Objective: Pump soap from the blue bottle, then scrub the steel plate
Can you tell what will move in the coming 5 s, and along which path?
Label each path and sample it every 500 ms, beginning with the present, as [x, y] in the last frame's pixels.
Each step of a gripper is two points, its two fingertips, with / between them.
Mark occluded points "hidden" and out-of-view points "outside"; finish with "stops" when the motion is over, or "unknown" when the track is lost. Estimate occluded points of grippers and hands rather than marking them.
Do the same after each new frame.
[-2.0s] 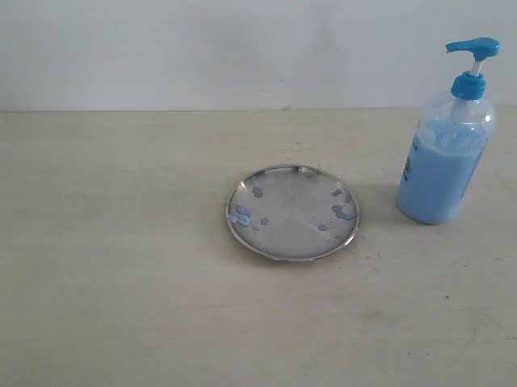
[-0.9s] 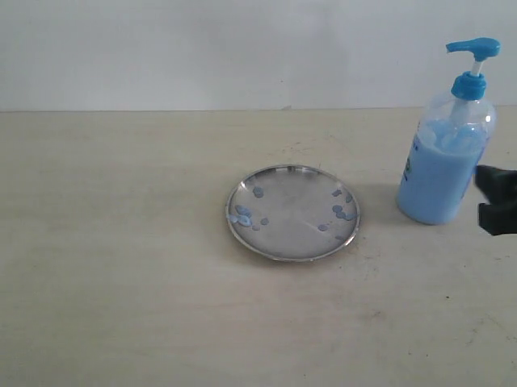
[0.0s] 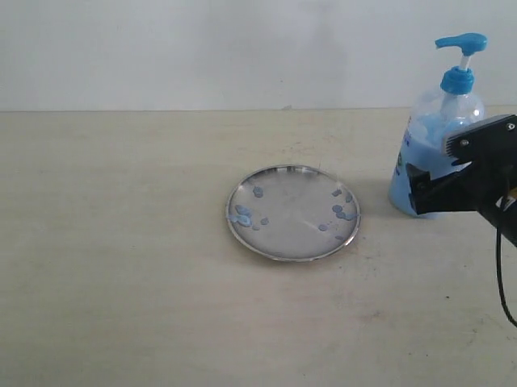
blue soap pump bottle: [438, 140] [437, 135] [435, 131] [437, 131] [428, 132] [408, 144] [401, 145] [398, 145] [398, 145] [397, 145] [394, 146]
left gripper: outside outside outside outside outside outside outside outside [208, 96]/[208, 90] [266, 71]/[267, 65] [352, 37]/[353, 31]
right gripper: [408, 168]/[480, 162] [396, 133]/[476, 134] [388, 146]/[469, 143] [393, 143]/[463, 143] [384, 147]/[454, 146] [367, 170]/[436, 160] [363, 173]/[432, 157] [361, 174]/[431, 156] stops

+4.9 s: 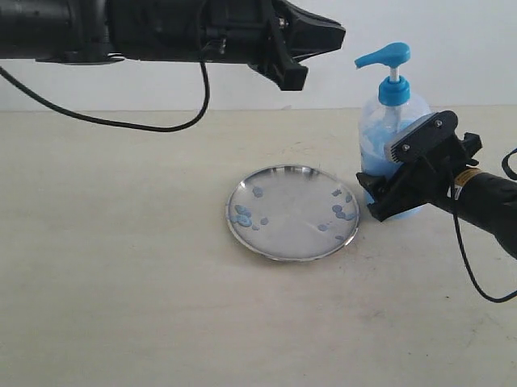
blue soap pump bottle: [394, 146] [393, 146] [393, 146] [395, 147] [397, 146] [398, 146] [400, 145] [404, 147] [408, 148] stops
left gripper: [343, 38]/[344, 32] [386, 31]/[387, 26] [406, 35]/[407, 29] [412, 39]/[414, 34] [412, 43]/[413, 37] [411, 46]/[412, 40] [397, 38]/[399, 33] [360, 11]/[361, 9] [223, 1]/[225, 0] outside outside
right gripper: [359, 177]/[427, 156] [358, 177]/[427, 156] [358, 177]/[427, 156] [359, 177]/[428, 157] [360, 177]/[430, 157] [361, 177]/[431, 158] [361, 177]/[432, 160] [363, 175]/[433, 163] [363, 171]/[436, 164] [363, 165]/[442, 160] [376, 138]/[454, 134]

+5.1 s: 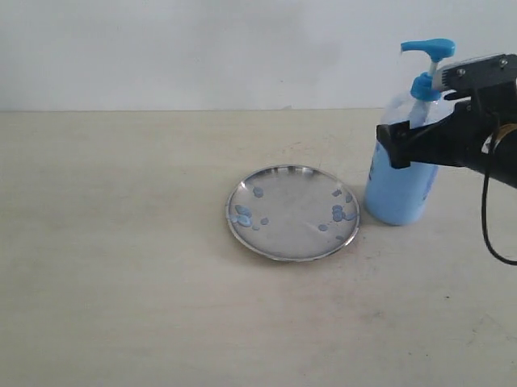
left gripper: outside outside outside outside outside outside outside outside [250, 240]/[254, 236] [279, 212]/[284, 209] [327, 173]/[332, 166]
right gripper: [379, 131]/[457, 127] [406, 72]/[483, 68] outside outside outside outside outside outside outside outside outside

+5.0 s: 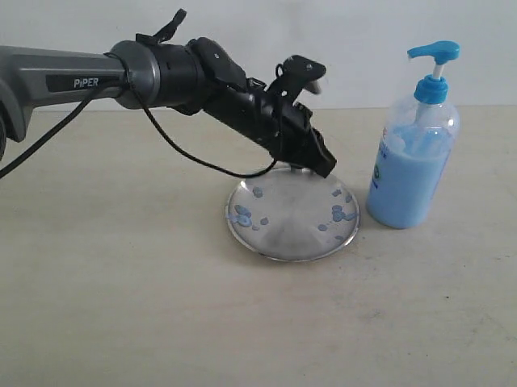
left gripper: [327, 173]/[332, 166] [326, 168]/[331, 163] [278, 211]/[284, 207] [260, 191]/[265, 186] [248, 155]/[252, 150] [134, 106]/[137, 98] outside outside outside outside outside

